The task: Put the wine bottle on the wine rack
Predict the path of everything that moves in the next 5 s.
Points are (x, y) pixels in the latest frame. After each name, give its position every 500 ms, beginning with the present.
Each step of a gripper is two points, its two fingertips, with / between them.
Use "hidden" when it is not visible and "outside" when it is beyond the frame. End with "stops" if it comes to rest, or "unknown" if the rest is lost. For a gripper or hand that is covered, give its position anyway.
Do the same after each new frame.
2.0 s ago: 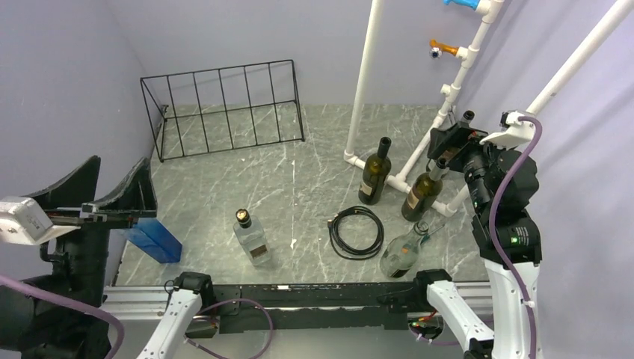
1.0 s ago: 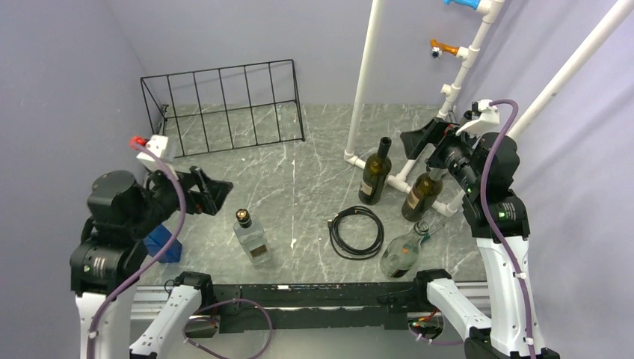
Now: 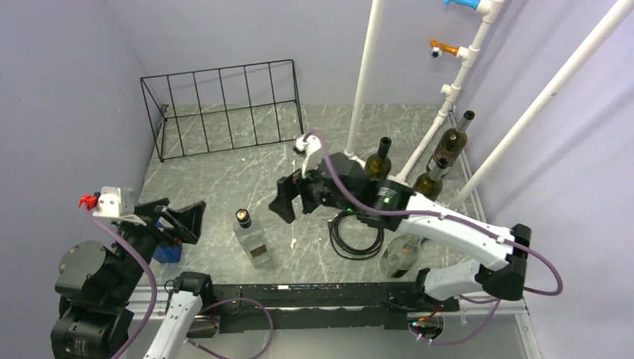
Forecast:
clear square bottle with black and gold cap: (253, 240) (253, 240) (254, 238) (277, 223) (283, 217) (286, 220) (289, 219) (290, 216) (283, 207) (289, 169) (281, 122)
robot's left gripper: (168, 197)/(203, 199) (166, 199)/(201, 198) (180, 201)/(213, 201) (217, 197)/(243, 205) (261, 199)/(282, 214) (277, 194)/(299, 211) (284, 196)/(305, 213) (293, 196)/(309, 210) (277, 189)/(297, 199) (281, 153)/(303, 159) (272, 111)/(292, 112)
robot's right gripper: (271, 205)/(295, 186) (235, 231)/(258, 208) (240, 217)/(249, 209) (270, 191)/(277, 187) (287, 178)/(293, 175) (290, 183)/(295, 180) (295, 185)/(300, 182) (300, 182)/(307, 178) (323, 168)/(346, 157) (374, 163)/(405, 157) (388, 167)/(422, 162)

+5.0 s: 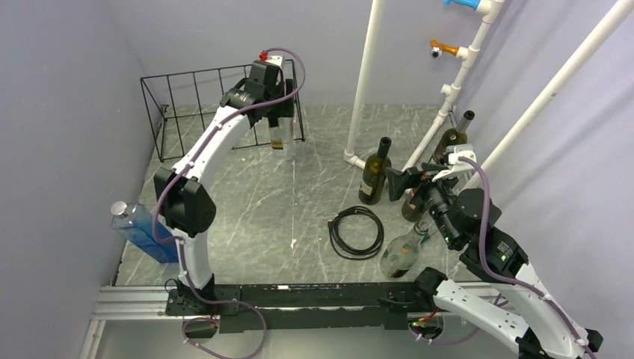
clear square bottle with black and gold cap: (280, 118) (281, 113) (284, 108) (286, 106) stops
robot's left gripper: (271, 110)/(292, 110) (270, 105)/(289, 105) (274, 99)/(293, 99) (277, 98)/(295, 98) (276, 96)/(294, 96) (276, 95)/(293, 94) (275, 97)/(292, 97) (274, 91)/(292, 91) (274, 97)/(292, 97) stops
robot's right gripper: (387, 167)/(421, 162) (388, 165)/(422, 160) (385, 164)/(420, 159) (382, 164)/(417, 159) (382, 164)/(417, 159) (381, 164)/(416, 159) (379, 163)/(414, 159) (379, 164)/(414, 159) (380, 163)/(415, 159) (378, 163)/(413, 159) (373, 165)/(407, 161)

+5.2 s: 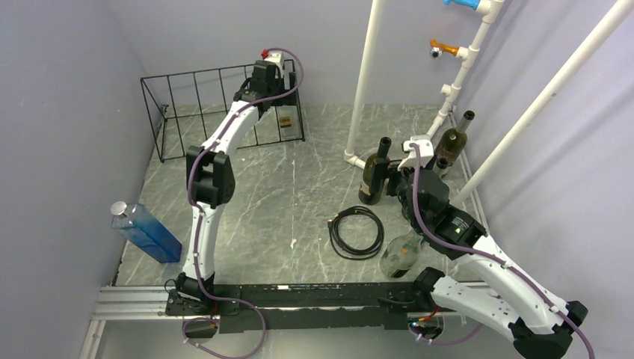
blue square bottle: (149, 234) (149, 234) (149, 234) (149, 234) (149, 234) (149, 234) (149, 234) hidden hidden (168, 221) (208, 212)
robot's left gripper: (272, 98)/(296, 98) (272, 102)/(296, 102) (258, 87)/(286, 89) (208, 142)/(241, 148) (120, 195)/(163, 184) (111, 224)/(145, 206) (101, 219)/(136, 196) (107, 221)/(136, 199) (118, 212)/(128, 204) (136, 200)/(148, 195) (191, 180)/(202, 181)
robot's right gripper: (372, 166)/(407, 161) (371, 166)/(404, 162) (363, 167)/(396, 161) (336, 180)/(363, 171) (315, 196)/(338, 184) (309, 203)/(333, 190) stops

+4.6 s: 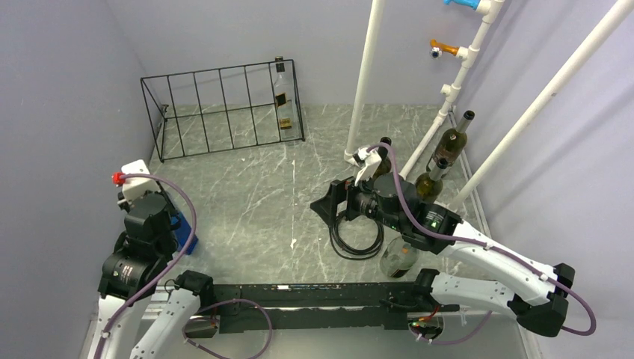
blue square bottle: (168, 221) (218, 209) (247, 219) (260, 226) (259, 229) (269, 222) (280, 213) (285, 211) (291, 213) stops
robot's left gripper: (145, 196)/(157, 191) (202, 178)/(213, 180) (245, 179)/(252, 184) (253, 190)/(259, 197) (253, 193)/(260, 200) (244, 187)/(263, 207) (242, 183)/(264, 201) (269, 205)/(290, 224) (279, 200)/(304, 218) (292, 197)/(314, 214) (293, 199)/(311, 213)
robot's right gripper: (312, 204)/(337, 192) (308, 206)/(333, 194) (286, 228)/(308, 209) (265, 230)/(284, 205) (253, 227)/(271, 206) (256, 226)/(268, 211) (281, 197)/(296, 192) (289, 193)/(303, 193) (297, 199)/(310, 199) (301, 195)/(313, 196) (301, 194)/(316, 196)

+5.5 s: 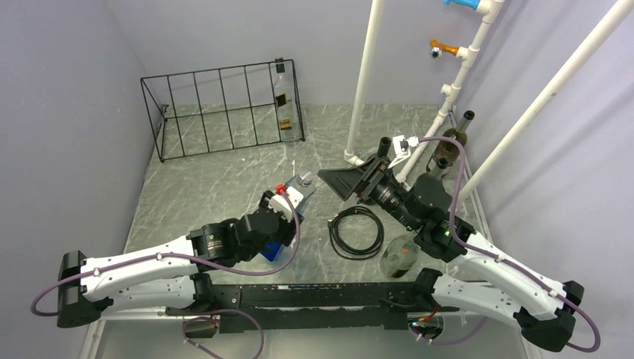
blue square bottle: (287, 216) (267, 195) (255, 163) (251, 131) (242, 112) (236, 106) stops
robot's left gripper: (281, 206)/(298, 219) (256, 186)/(276, 193) (244, 155)/(263, 157) (242, 131)/(260, 129) (237, 102)/(254, 102) (228, 102)/(244, 101) (230, 103)/(246, 102) (231, 102)/(247, 100) (228, 103)/(251, 100) (223, 98)/(247, 92) (237, 123)/(258, 116)
robot's right gripper: (321, 170)/(334, 170) (343, 168)/(361, 167) (338, 170)/(363, 167) (336, 169)/(364, 164) (340, 165)/(370, 159) (341, 163)/(372, 158) (341, 162)/(372, 156) (341, 161)/(372, 156) (341, 161)/(373, 155) (339, 161)/(370, 155) (346, 161)/(378, 154)

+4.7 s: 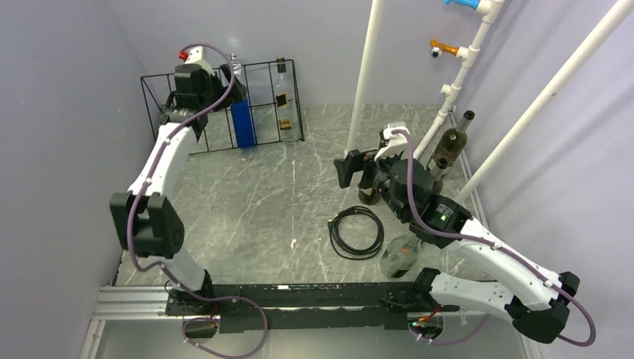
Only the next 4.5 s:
clear round glass bottle: (403, 253) (403, 253) (403, 253) (403, 253) (402, 252) (397, 249) (382, 238) (368, 229) (359, 225) (351, 220)
robot's left gripper: (222, 99)/(246, 90) (251, 125)/(272, 121) (256, 117)/(279, 118) (259, 119)/(281, 120) (262, 121)/(284, 122) (276, 124)/(295, 128) (305, 135)/(317, 146) (346, 175)/(350, 205) (357, 197)/(365, 230) (358, 201)/(367, 232)
robot's right gripper: (337, 159)/(369, 152) (372, 168)/(406, 164) (406, 204)/(437, 207) (397, 220)/(425, 222) (403, 222)/(417, 223) (403, 218)/(416, 218) (395, 208)/(406, 208) (378, 195)/(389, 194) (369, 190)/(380, 189) (363, 188)/(373, 187)

